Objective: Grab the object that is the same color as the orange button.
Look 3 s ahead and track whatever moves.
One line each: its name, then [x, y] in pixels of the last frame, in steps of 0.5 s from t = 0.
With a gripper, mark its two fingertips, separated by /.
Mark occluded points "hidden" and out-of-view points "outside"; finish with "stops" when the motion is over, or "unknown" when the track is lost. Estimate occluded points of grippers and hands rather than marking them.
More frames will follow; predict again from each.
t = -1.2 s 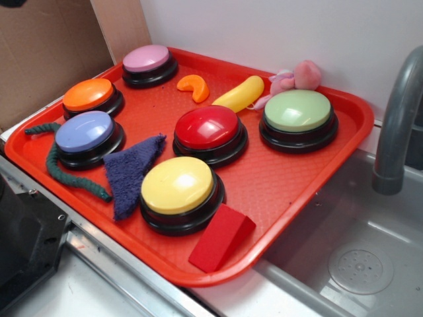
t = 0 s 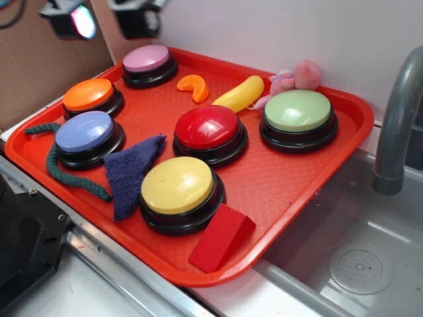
orange toy fruit segment: [194, 87] [194, 87] [194, 87] [191, 85] [174, 78] [157, 71] [140, 63]
robot's right gripper: [89, 41]/[141, 38] [156, 72]/[206, 65] [185, 90]/[228, 78] [188, 98]/[227, 87] [193, 97]/[217, 90] [180, 91]/[204, 86] [142, 66]/[165, 67]

